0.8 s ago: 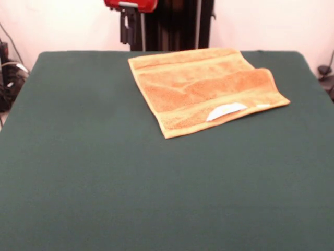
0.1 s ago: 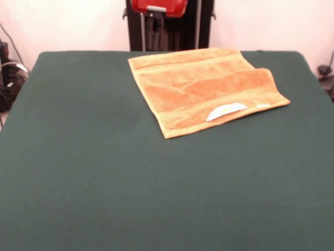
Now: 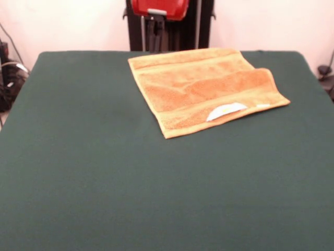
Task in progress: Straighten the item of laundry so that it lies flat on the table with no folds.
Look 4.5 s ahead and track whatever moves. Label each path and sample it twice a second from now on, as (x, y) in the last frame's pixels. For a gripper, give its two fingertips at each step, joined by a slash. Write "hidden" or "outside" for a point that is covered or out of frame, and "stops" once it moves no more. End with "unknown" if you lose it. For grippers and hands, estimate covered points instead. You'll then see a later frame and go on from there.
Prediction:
orange towel: (203, 88) (203, 88) (203, 88) (203, 88) (203, 88) (203, 88) (203, 89) (203, 89) (207, 92) (211, 95)
gripper: (156, 53)/(156, 53) (167, 71)/(167, 71) (181, 82)/(181, 82) (198, 86)/(198, 86) (207, 88)/(207, 88) (204, 95)/(204, 95) (204, 98)/(204, 98) (206, 98)/(206, 98) (211, 100)/(211, 100) (232, 108)/(232, 108)

